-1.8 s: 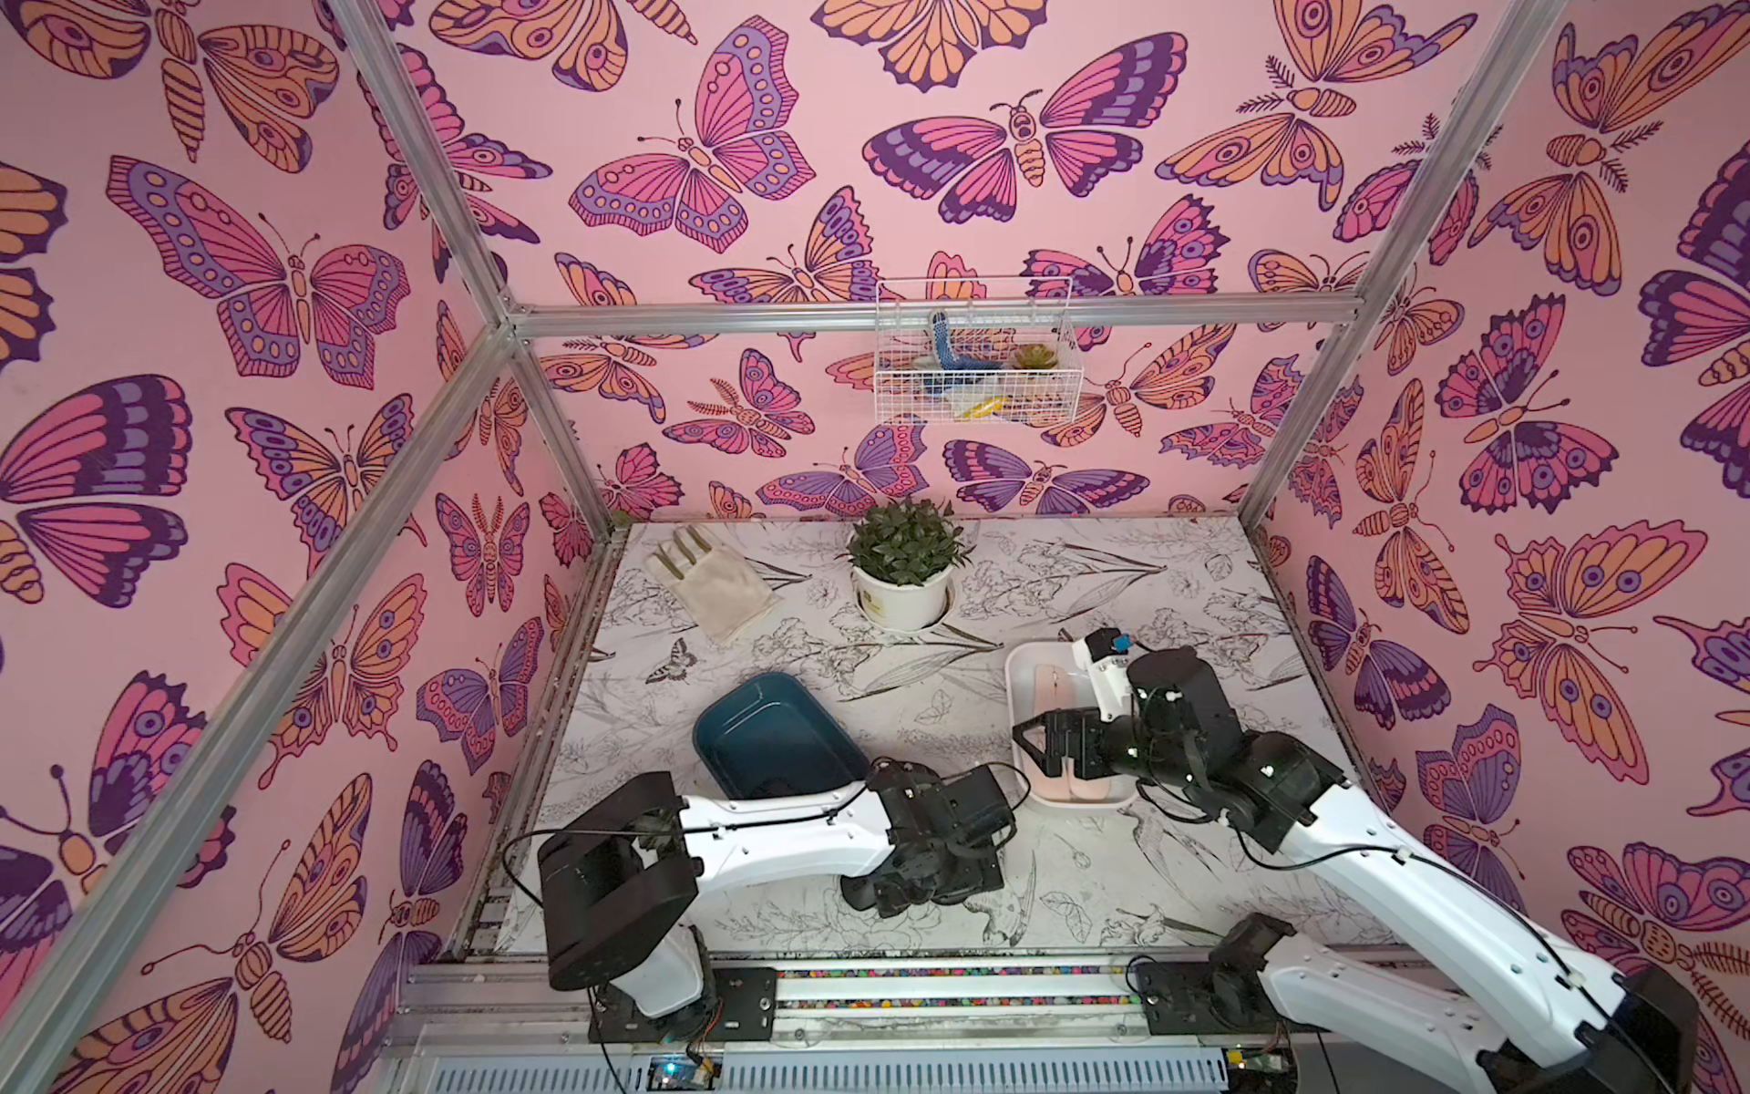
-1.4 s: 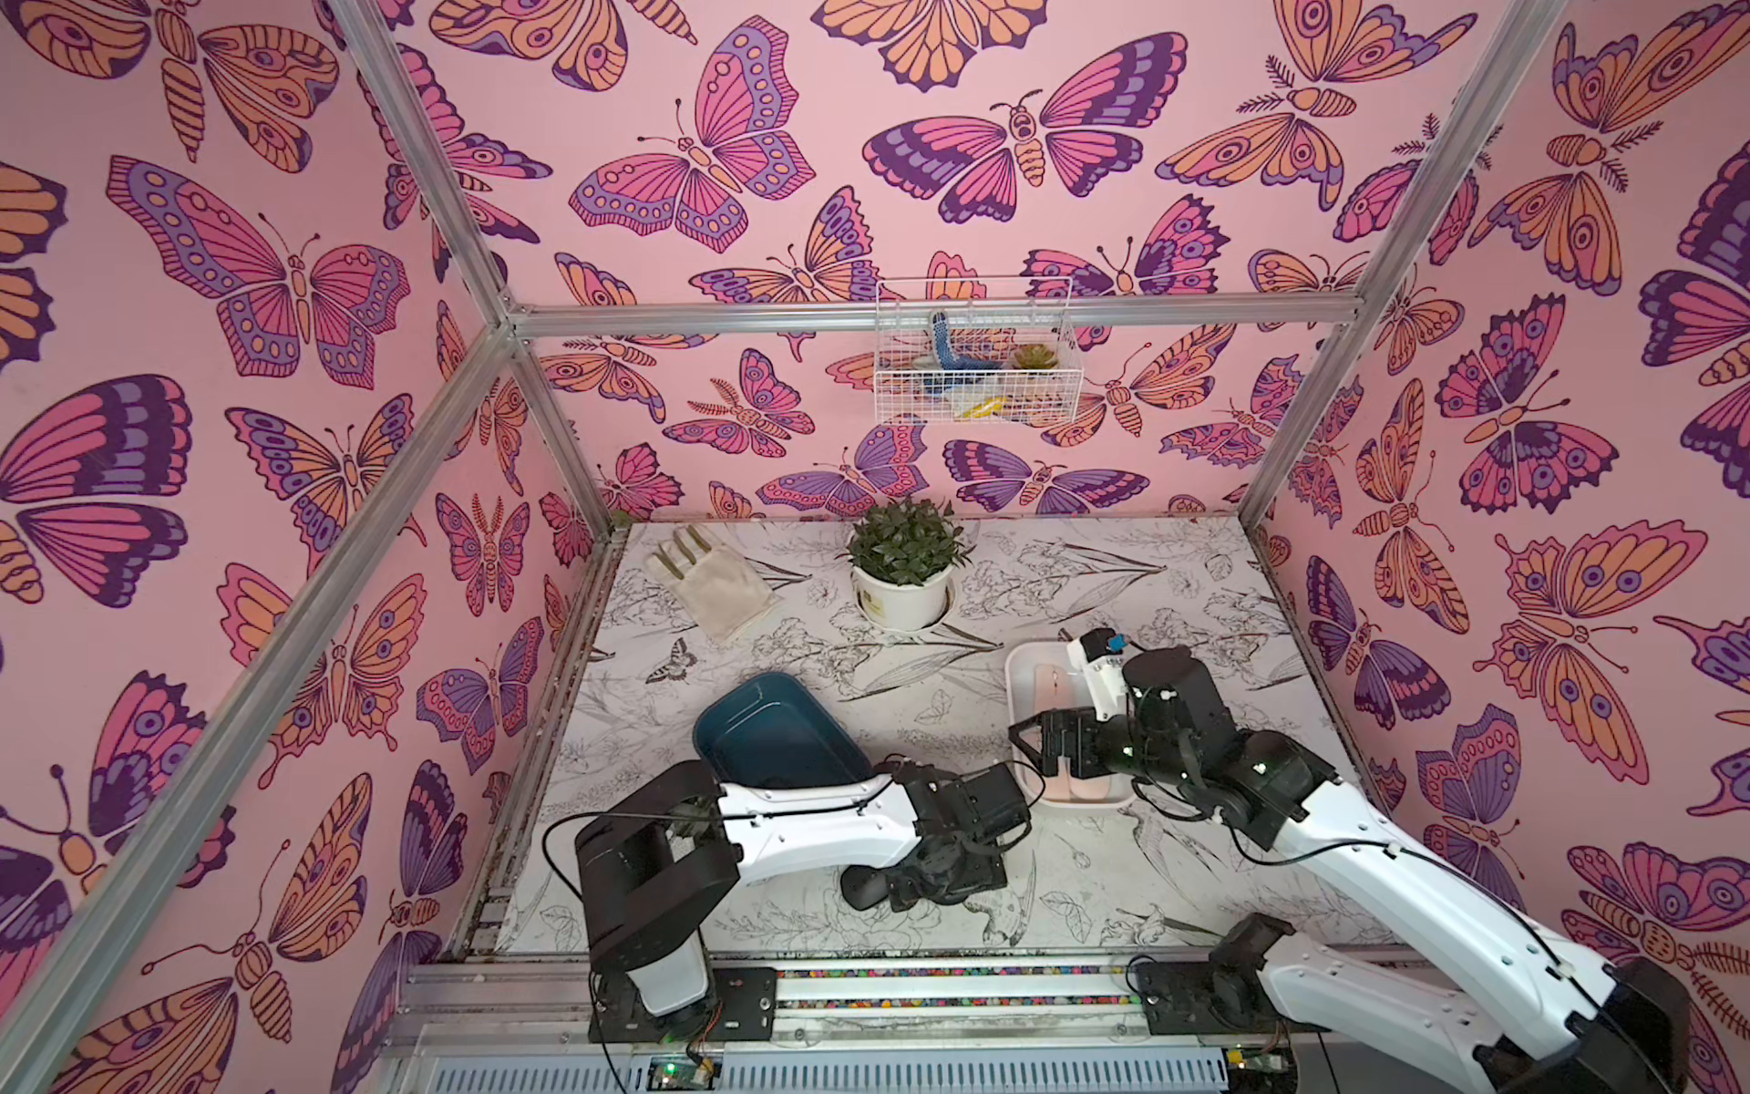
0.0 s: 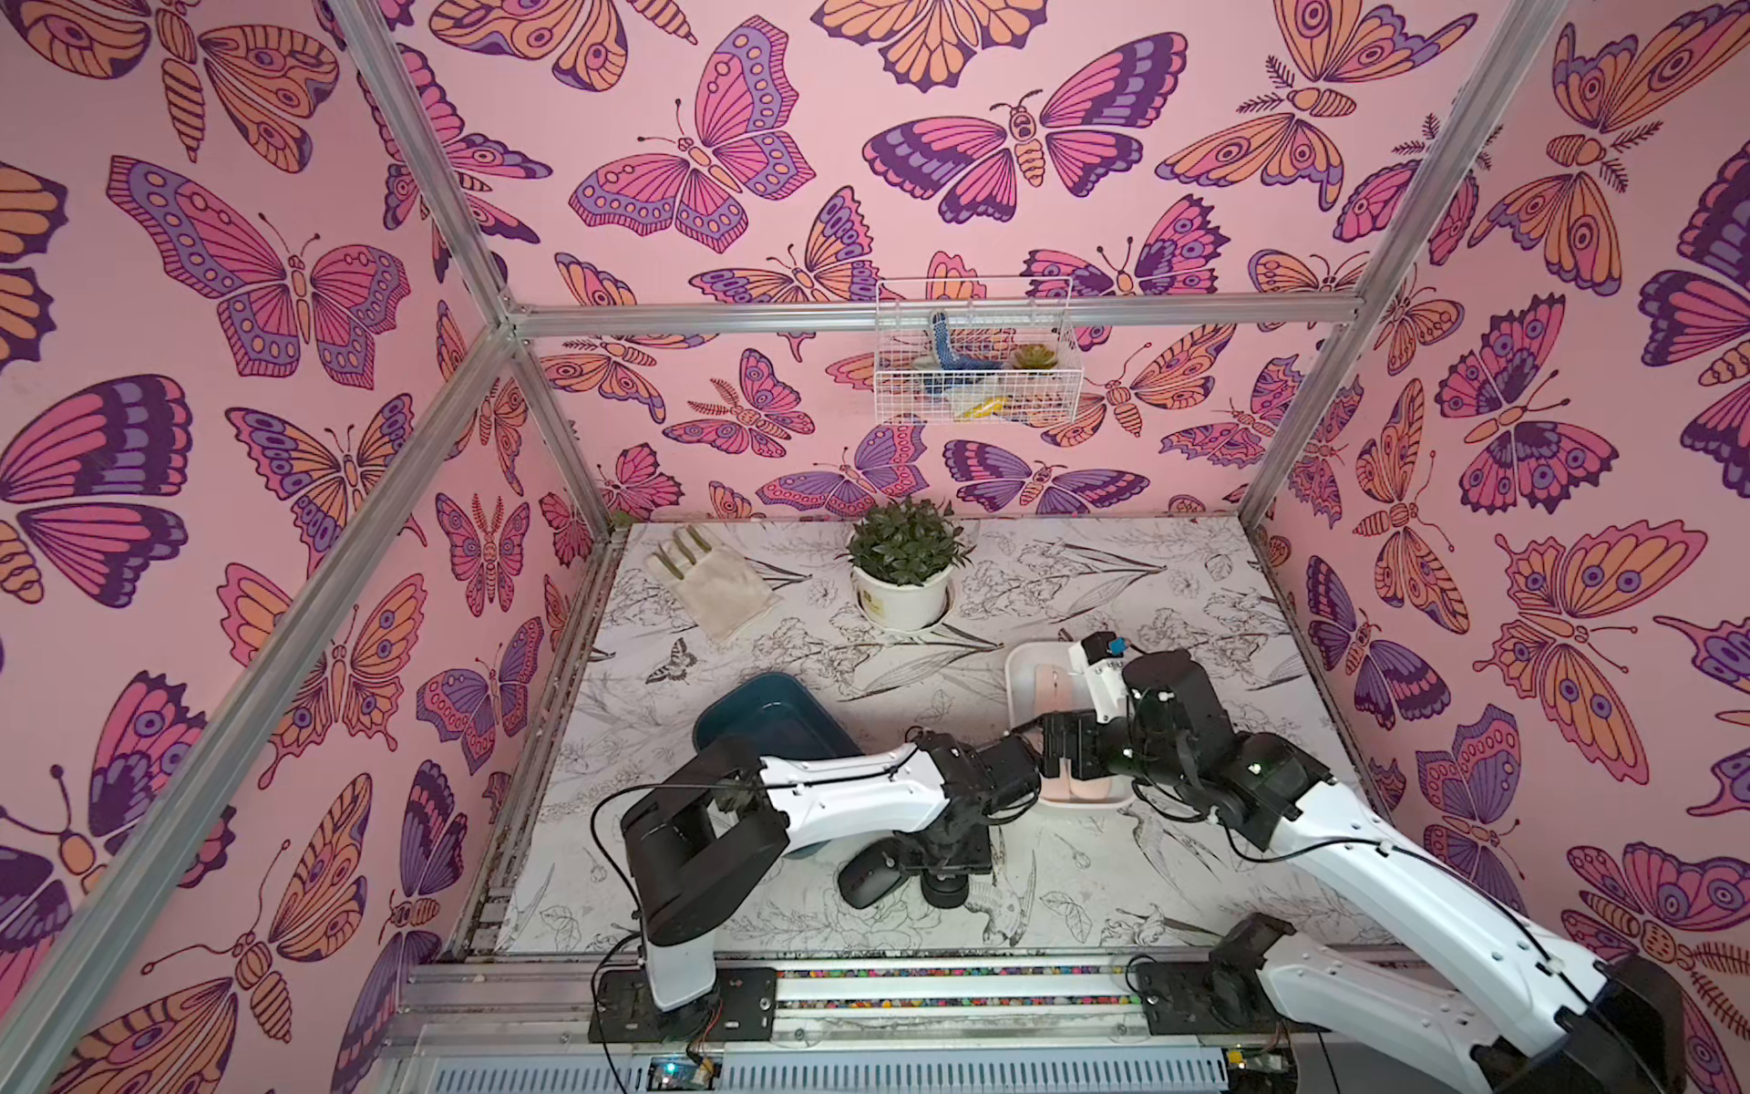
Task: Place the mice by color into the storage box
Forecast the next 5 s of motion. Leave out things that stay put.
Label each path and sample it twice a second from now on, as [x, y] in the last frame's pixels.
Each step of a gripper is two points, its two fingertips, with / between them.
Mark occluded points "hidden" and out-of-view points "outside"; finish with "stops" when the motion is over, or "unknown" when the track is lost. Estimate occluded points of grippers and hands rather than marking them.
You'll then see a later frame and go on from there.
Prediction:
black mouse: [943, 870] [906, 806] [815, 752] [815, 766] stops
black mouse: hidden hidden [905, 785] [905, 785] [905, 785] [905, 785] [905, 785] [905, 784] [910, 776] [906, 744] [826, 730]
robot's left gripper: [924, 868]/[970, 867] [941, 831]/[989, 827] [798, 761]/[840, 736] [779, 766]/[821, 746] [792, 780]/[832, 762] [791, 788]/[844, 765] [779, 749]/[840, 725] [731, 769]/[800, 742] [720, 767]/[792, 742] [713, 761]/[787, 733] [698, 755]/[769, 719]
robot's right gripper: [1011, 734]/[1067, 729] [1012, 733]/[1067, 727] [1014, 722]/[1069, 715] [993, 739]/[1043, 732] [973, 768]/[1022, 757] [934, 800]/[985, 780] [912, 827]/[961, 794] [894, 804]/[940, 765] [897, 798]/[929, 766] [910, 772]/[942, 748] [805, 739]/[835, 719]

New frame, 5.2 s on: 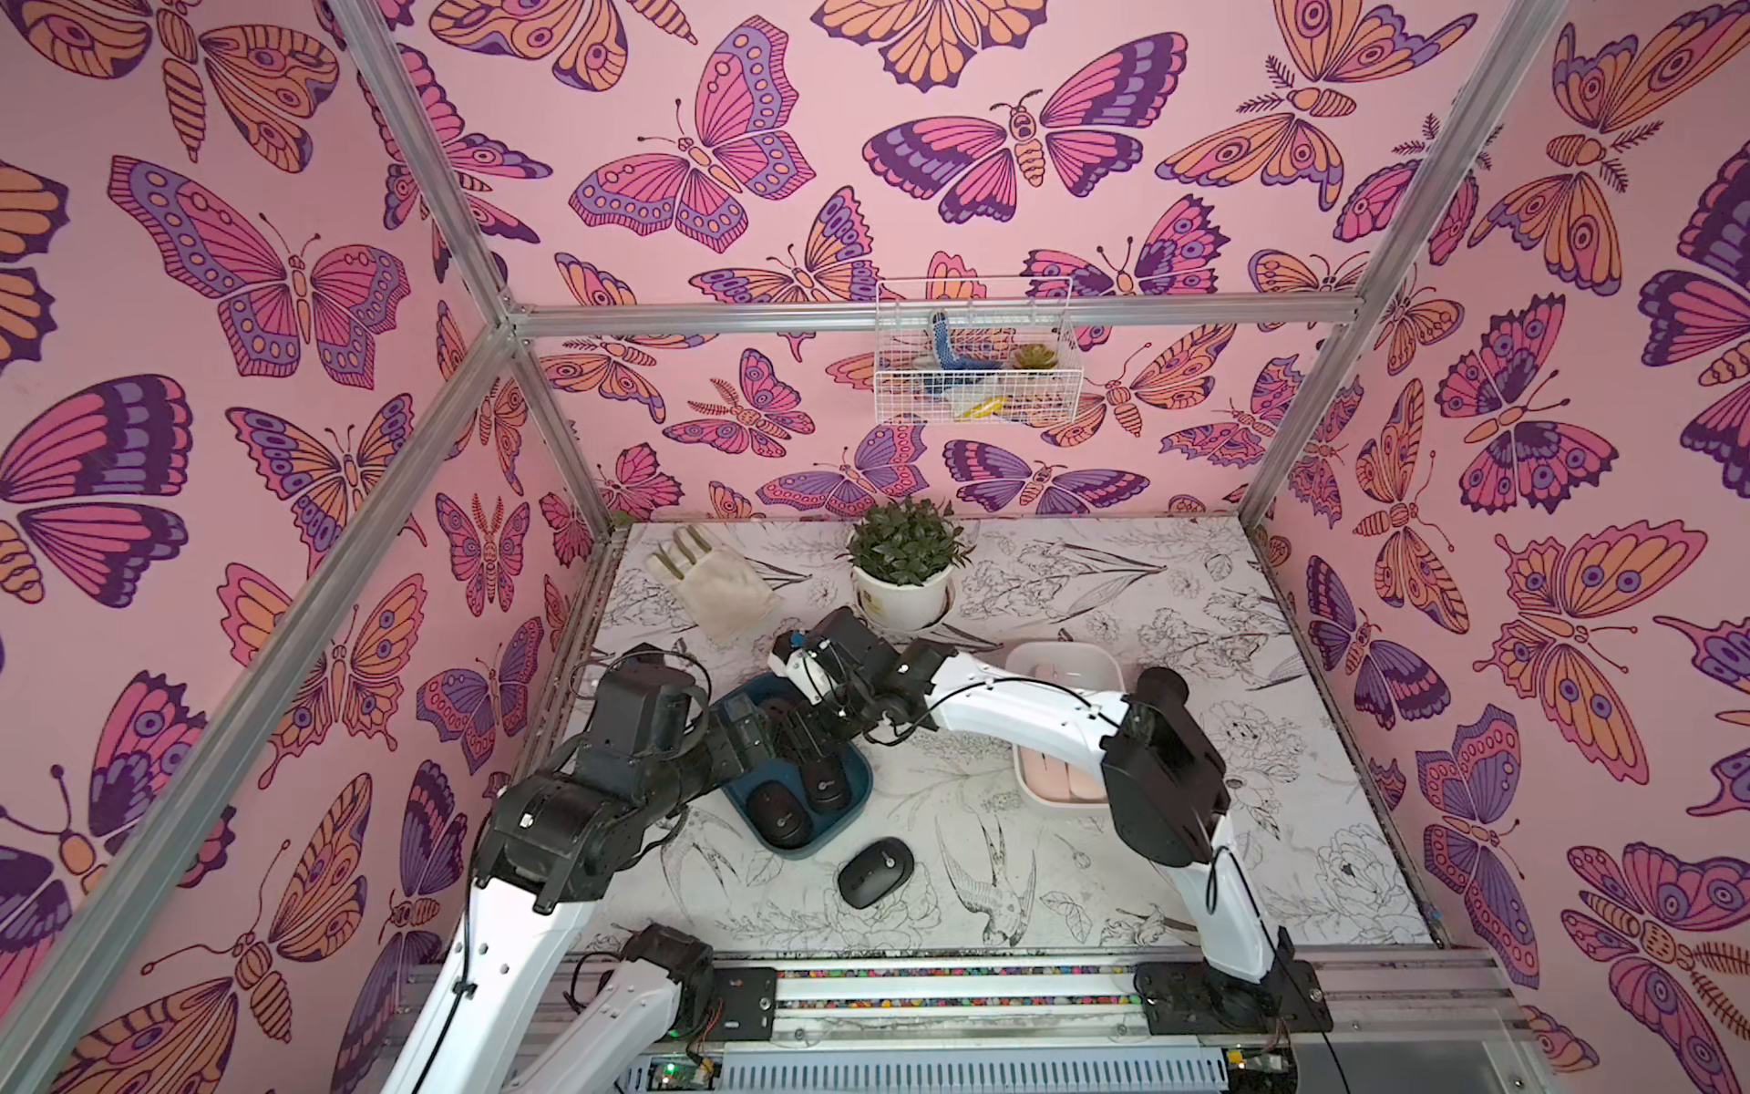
black mouse: [787, 730] [765, 742] [757, 746] [749, 749] stops
black mouse: [875, 872] [875, 872] [875, 872] [875, 872] [874, 872] [871, 871] [864, 866] [859, 862] [884, 846] [792, 746] [777, 723]
robot's left gripper: [695, 755]/[767, 719] [693, 759]/[764, 723] [695, 762]/[765, 725] [712, 784]/[780, 746] [715, 779]/[781, 740] [714, 779]/[780, 740] [713, 778]/[779, 740] [712, 778]/[778, 740] [696, 771]/[759, 725] [667, 789]/[712, 725] [666, 804]/[707, 738]
robot's right gripper: [773, 751]/[803, 732] [746, 775]/[778, 757] [763, 790]/[803, 764] [889, 884]/[923, 826] [910, 910]/[937, 842] [880, 896]/[902, 825] [865, 895]/[880, 830] [860, 888]/[871, 843] [887, 878]/[907, 836] [780, 770]/[814, 738] [754, 739]/[788, 713]

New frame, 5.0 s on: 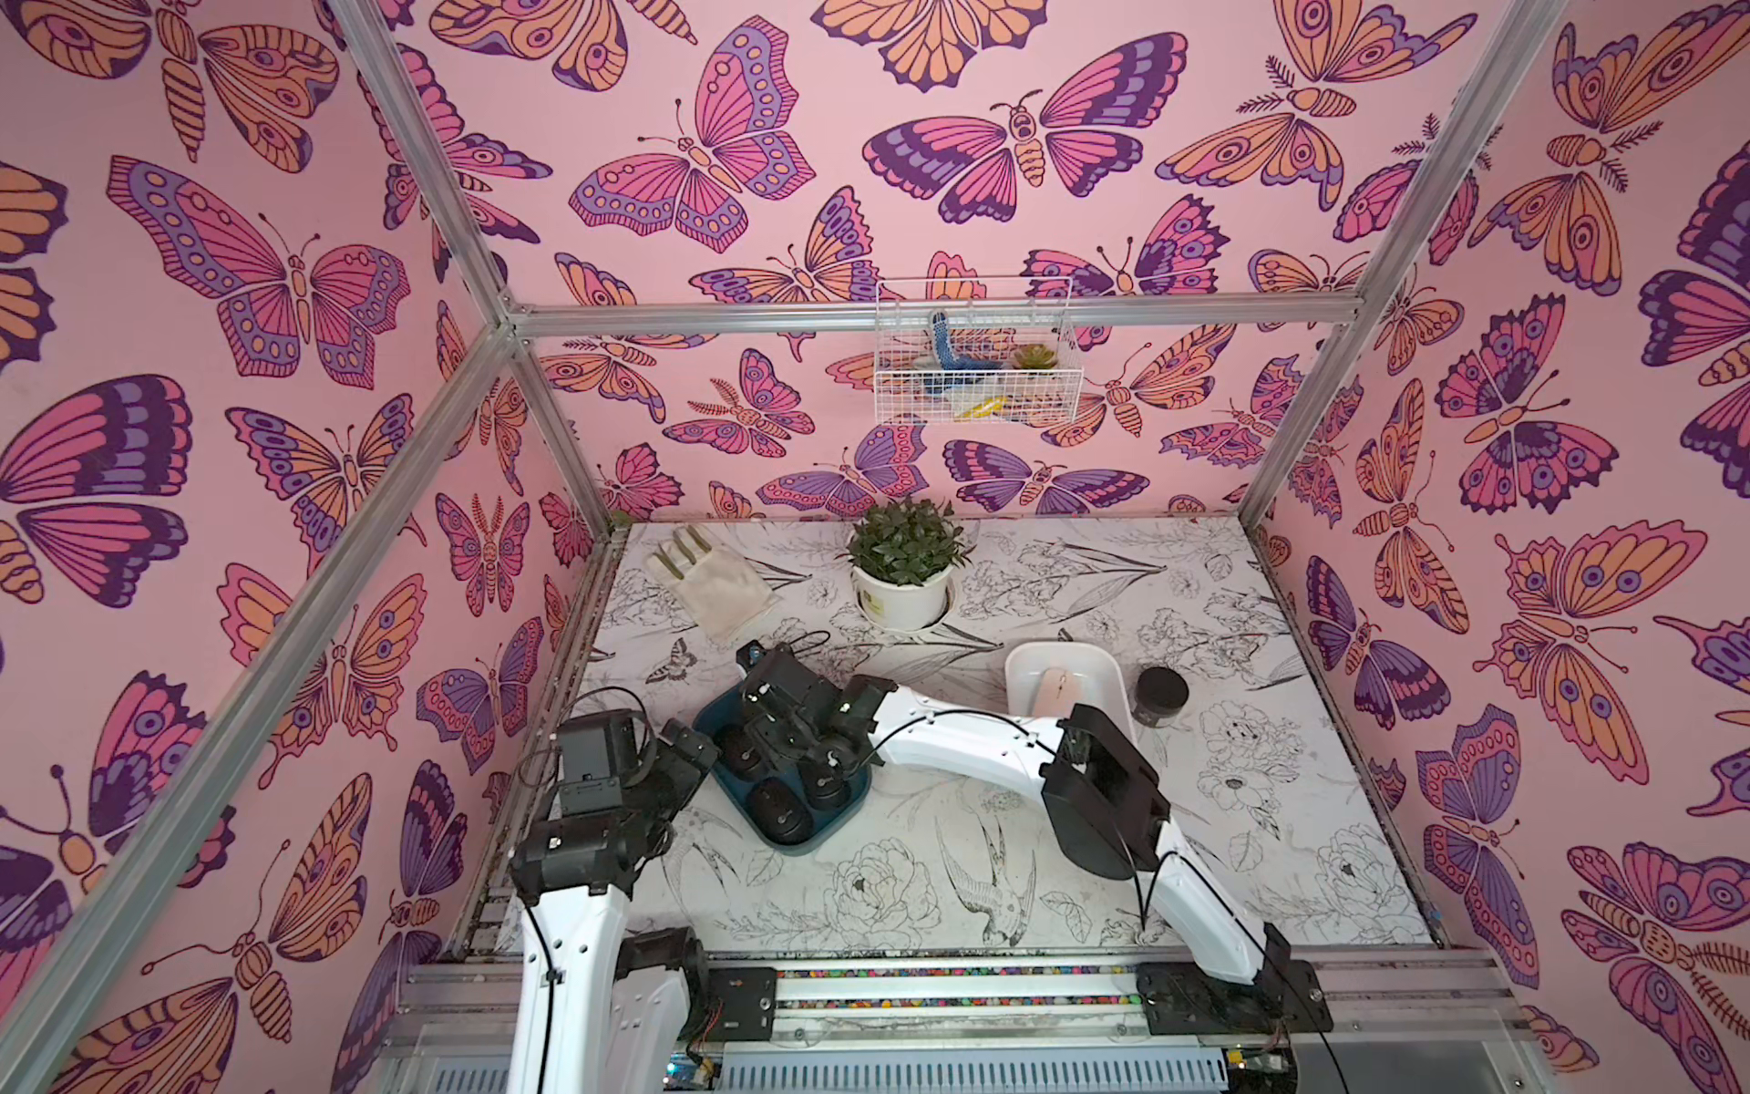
teal storage box: [782, 760] [782, 760] [782, 760] [785, 758] [830, 726] [860, 708] [878, 706] stops
black mouse: [826, 779] [827, 781] [828, 782] [831, 780] [871, 754] [895, 742] stops
black mouse: [741, 752] [741, 752] [741, 752] [744, 750] [792, 717] [823, 692] [848, 686] stops
black mouse: [776, 722] [776, 722] [776, 722] [780, 720] [825, 693] [861, 673] [886, 676] stops
black mouse: [779, 812] [779, 812] [779, 812] [782, 810] [827, 773] [846, 752] stops
robot's left gripper: [666, 805]/[707, 739] [671, 832]/[709, 763] [671, 833]/[684, 800] [701, 804]/[702, 800] [766, 744]/[769, 741] [769, 681]/[782, 670] [797, 680]/[814, 668] [731, 701]/[788, 666] [670, 713]/[741, 697] [678, 691]/[746, 687] [671, 672]/[737, 663]
robot's right gripper: [754, 737]/[788, 712] [756, 738]/[797, 710] [770, 740]/[821, 708] [1047, 643]/[1113, 649] [1129, 712]/[1191, 740] [1129, 711]/[1192, 739] [1125, 712]/[1189, 739] [1138, 695]/[1205, 716] [1138, 700]/[1208, 706] [1125, 673]/[1192, 673] [1141, 656]/[1208, 662]

